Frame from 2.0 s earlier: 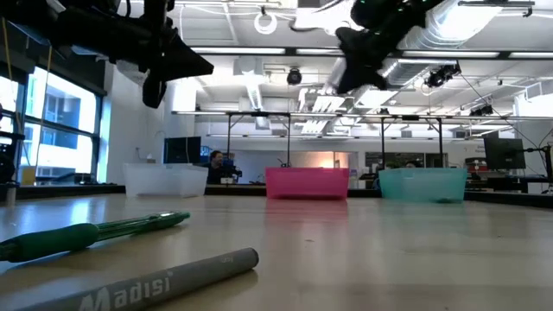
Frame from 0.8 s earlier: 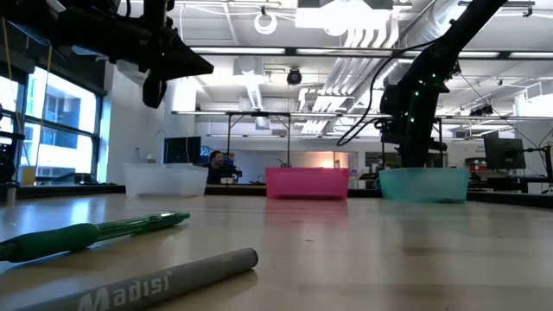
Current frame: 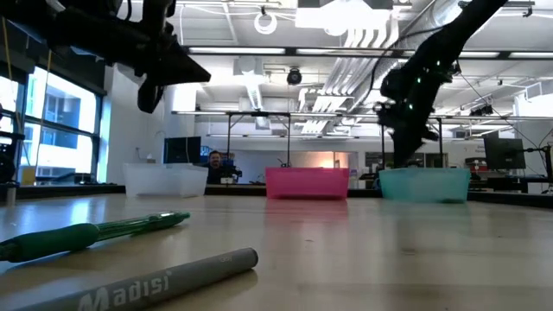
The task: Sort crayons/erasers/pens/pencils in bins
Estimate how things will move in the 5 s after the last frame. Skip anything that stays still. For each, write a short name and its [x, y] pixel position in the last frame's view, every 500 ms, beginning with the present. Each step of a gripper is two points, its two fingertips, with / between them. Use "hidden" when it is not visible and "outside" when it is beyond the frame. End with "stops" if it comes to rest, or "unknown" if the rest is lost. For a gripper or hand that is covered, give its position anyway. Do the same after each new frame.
green pen: [90, 235] [90, 235] [90, 235] [90, 235] [88, 235] [83, 236] [90, 232] [264, 89] [329, 215] stops
robot's left gripper: [211, 76]/[211, 76] [204, 96]/[204, 96] [210, 105]/[210, 105] [159, 97]/[159, 97] [116, 181]/[132, 175] [83, 234]/[123, 225] [92, 237]/[94, 236] [249, 80]/[249, 79] [319, 44]/[319, 43] [278, 57]/[278, 57] [192, 77]/[192, 77]
robot's right gripper: [398, 166]/[400, 167] [356, 120]/[356, 120] [327, 116]/[327, 116] [353, 77]/[353, 77] [386, 58]/[386, 58] [386, 54]/[386, 54] [386, 54]/[386, 54] [387, 46]/[387, 46] [397, 45]/[394, 54] [403, 101]/[394, 114] [364, 149]/[347, 157]

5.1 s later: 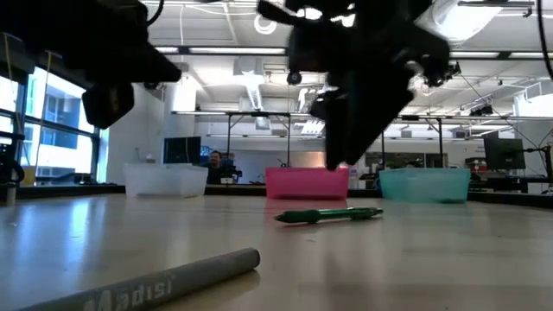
green pen: [329, 215] [330, 215] [334, 215] [329, 193] [317, 129] [317, 136] [318, 177] hidden hidden hidden hidden
robot's left gripper: [189, 75]/[189, 75] [187, 77]/[187, 77] [187, 78]/[187, 78] [194, 74]/[194, 74] [191, 44]/[191, 44] [191, 47]/[191, 47] [190, 56]/[190, 56] [193, 66]/[193, 66] [186, 88]/[186, 88] [183, 97]/[183, 97] [178, 79]/[178, 79]
robot's right gripper: [357, 163]/[340, 169] [341, 213]/[327, 210] [329, 228]/[328, 227] [321, 207]/[320, 207] [303, 112]/[303, 113] [303, 128]/[304, 128] [307, 174]/[308, 174] [304, 178]/[305, 176] [300, 116]/[300, 116] [328, 83]/[328, 83] [360, 56]/[360, 56]

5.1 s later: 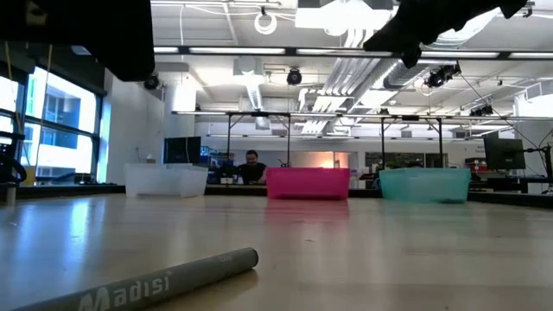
gray Madisi crayon: [140, 289] [140, 289] [140, 289] [108, 290] [108, 241] [108, 192] [150, 120] [202, 42] [204, 63] [192, 131] hidden
robot's left gripper: [179, 82]/[179, 82] [204, 184]/[235, 174] [217, 209]/[257, 201] [193, 268]/[232, 271] [185, 276]/[188, 276] [197, 214]/[197, 214] [236, 70]/[236, 70] [226, 29]/[226, 29] [207, 58]/[207, 58] [190, 127]/[190, 127] [176, 167]/[176, 167]
robot's right gripper: [364, 49]/[364, 49] [370, 40]/[370, 40] [371, 35]/[371, 35] [371, 35]/[371, 35] [371, 35]/[371, 35] [371, 34]/[371, 34] [371, 34]/[371, 34] [369, 31]/[369, 31] [360, 42]/[360, 42] [361, 58]/[361, 58] [365, 64]/[365, 64]

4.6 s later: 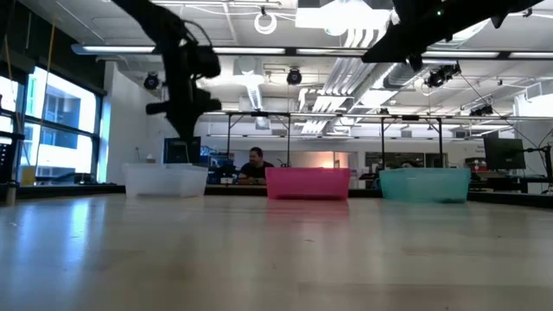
robot's left gripper: [187, 139]/[187, 139] [174, 171]/[175, 171] [174, 184]/[175, 184] [173, 184]/[178, 183] [204, 129]/[204, 129] [239, 82]/[239, 82] [222, 53]/[222, 53] [184, 63]/[184, 63] [179, 31]/[179, 31] [165, 53]/[165, 53] [143, 56]/[143, 56]
robot's right gripper: [362, 60]/[362, 60] [364, 62]/[364, 62] [365, 57]/[365, 57] [365, 59]/[365, 59] [365, 59]/[365, 59] [346, 45]/[346, 45] [366, 44]/[366, 44] [402, 48]/[402, 48] [432, 55]/[432, 55] [431, 64]/[431, 64] [427, 61]/[427, 61]

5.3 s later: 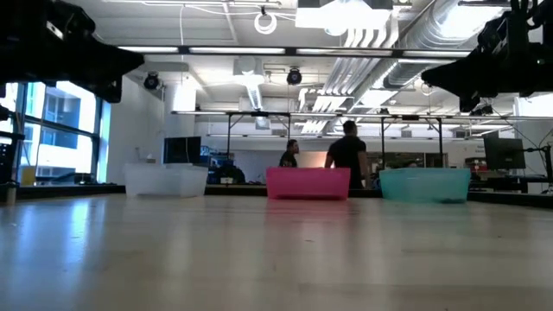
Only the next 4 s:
robot's left gripper: [145, 62]/[145, 62] [150, 75]/[150, 75] [150, 77]/[150, 77] stops
robot's right gripper: [422, 75]/[422, 76] [419, 92]/[419, 92] stops

